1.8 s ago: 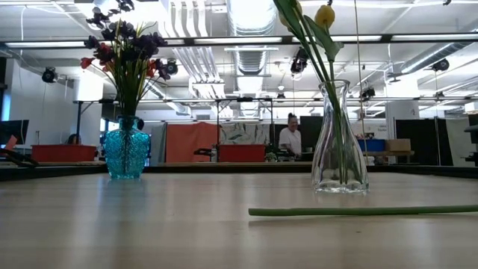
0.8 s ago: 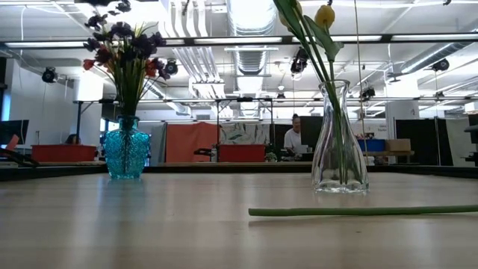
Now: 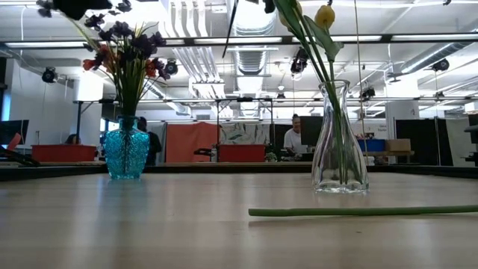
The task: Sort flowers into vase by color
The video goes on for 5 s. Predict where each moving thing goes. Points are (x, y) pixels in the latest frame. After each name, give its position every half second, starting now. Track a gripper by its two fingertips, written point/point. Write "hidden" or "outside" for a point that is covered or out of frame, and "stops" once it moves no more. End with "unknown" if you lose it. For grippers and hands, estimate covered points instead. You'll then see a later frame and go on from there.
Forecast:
red flower sprig: (232, 21) (193, 6) (158, 7) (153, 11) (151, 14) (152, 15) (154, 16) (151, 15) (147, 15) stops
robot's left gripper: (112, 6)/outside (85, 65)/(75, 54) (67, 98)/(55, 91) (64, 32)/(47, 10) outside (104, 1)/outside (77, 44)/(67, 32) (81, 68)/(72, 57) (93, 96)/(92, 92) (96, 105)/(106, 102) (100, 109)/(115, 104)
robot's right gripper: outside outside outside outside outside (151, 7)/(151, 7) outside outside outside outside outside

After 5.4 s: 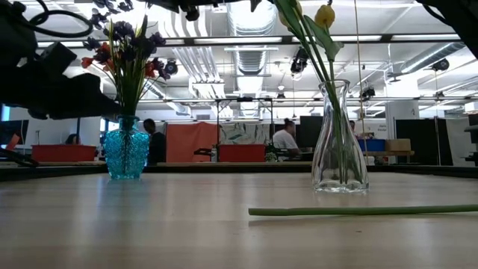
red flower sprig: (145, 18) (149, 22) (152, 25) (153, 30) (152, 31) (153, 32) (153, 34) (152, 36) (152, 39) stops
robot's left gripper: (102, 112)/(123, 111) (107, 115)/(129, 113) (113, 124)/(137, 127) (116, 125)/(138, 130) (114, 130)/(135, 135) (113, 133)/(134, 139) (114, 135)/(134, 140) (114, 135)/(134, 140) (118, 135)/(137, 141) stops
robot's right gripper: outside (142, 7)/(142, 7) (143, 12)/(143, 12) (139, 19)/(139, 19) (137, 37)/(137, 37) (140, 39)/(140, 39) (141, 40)/(141, 40) (139, 50)/(139, 50) (139, 59)/(139, 59) (137, 60)/(140, 62) (140, 61)/(146, 64)

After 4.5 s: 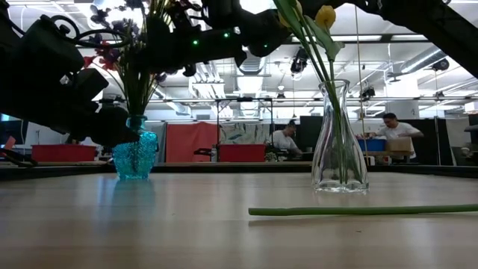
red flower sprig: (152, 40) (152, 42) (152, 44) (152, 46) (151, 47) (150, 48) (149, 54) (149, 61) stops
robot's left gripper: (119, 135)/(137, 140) (118, 135)/(137, 140) (118, 135)/(137, 141) (120, 136)/(138, 142) (120, 137)/(138, 142) (120, 137)/(138, 142) (120, 137)/(138, 142) (121, 137)/(139, 142) (120, 136)/(139, 140) (124, 128)/(146, 130) (126, 121)/(149, 121)
robot's right gripper: (137, 60)/(140, 62) (140, 61)/(146, 64) (144, 61)/(145, 61) (145, 68)/(145, 68) (145, 69)/(146, 70) (145, 68)/(151, 70) (141, 72)/(143, 73) (142, 84)/(142, 84) (141, 76)/(146, 78) (149, 65)/(159, 71) (164, 45)/(173, 53)

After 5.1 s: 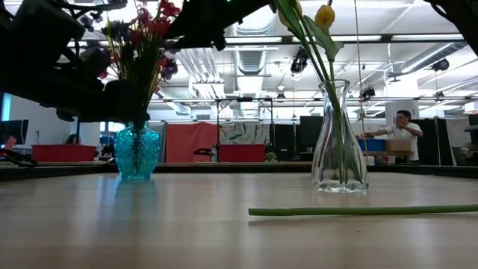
tulip with long green stem: (366, 211) (366, 211) (366, 211) (366, 211) (366, 211) (366, 211) (366, 211) (363, 183) (356, 113) (357, 60) (369, 38)
robot's left gripper: (126, 119)/(148, 119) (126, 109)/(145, 108) (68, 151)/(70, 140) outside outside outside outside outside (224, 16)/outside (262, 44)/(271, 28) (270, 39)/(270, 39)
robot's right gripper: (167, 41)/(176, 49) (183, 8)/(191, 20) outside outside outside outside outside outside (463, 145)/(462, 145) (405, 82)/(404, 82) (407, 70)/(406, 71)

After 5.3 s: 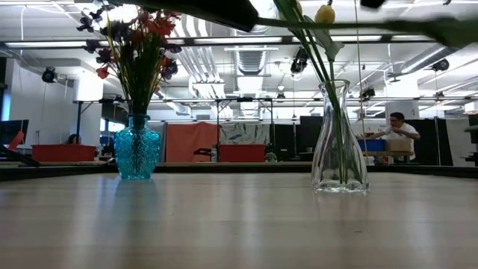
tulip with long green stem: (373, 26) (373, 7) hidden hidden hidden hidden hidden (339, 19) (339, 30) (340, 41) (327, 52)
robot's left gripper: (256, 22)/(256, 22) outside outside outside outside outside outside outside outside outside outside
robot's right gripper: outside/(373, 25) outside outside outside outside outside outside outside outside outside outside

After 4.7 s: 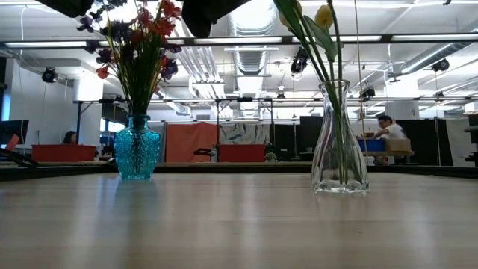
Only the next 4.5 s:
tulip with long green stem: (339, 46) (319, 56) (319, 61) (324, 67) (327, 71) (327, 71) (326, 72) (327, 73) (329, 79) (329, 81)
robot's left gripper: outside (280, 20)/outside (290, 23)/(311, 1) (309, 14)/(314, 9) (315, 8)/(316, 7) (314, 9)/(315, 9) (314, 10)/(315, 9) (314, 8)/(316, 7) (308, 10)/outside (298, 17)/outside

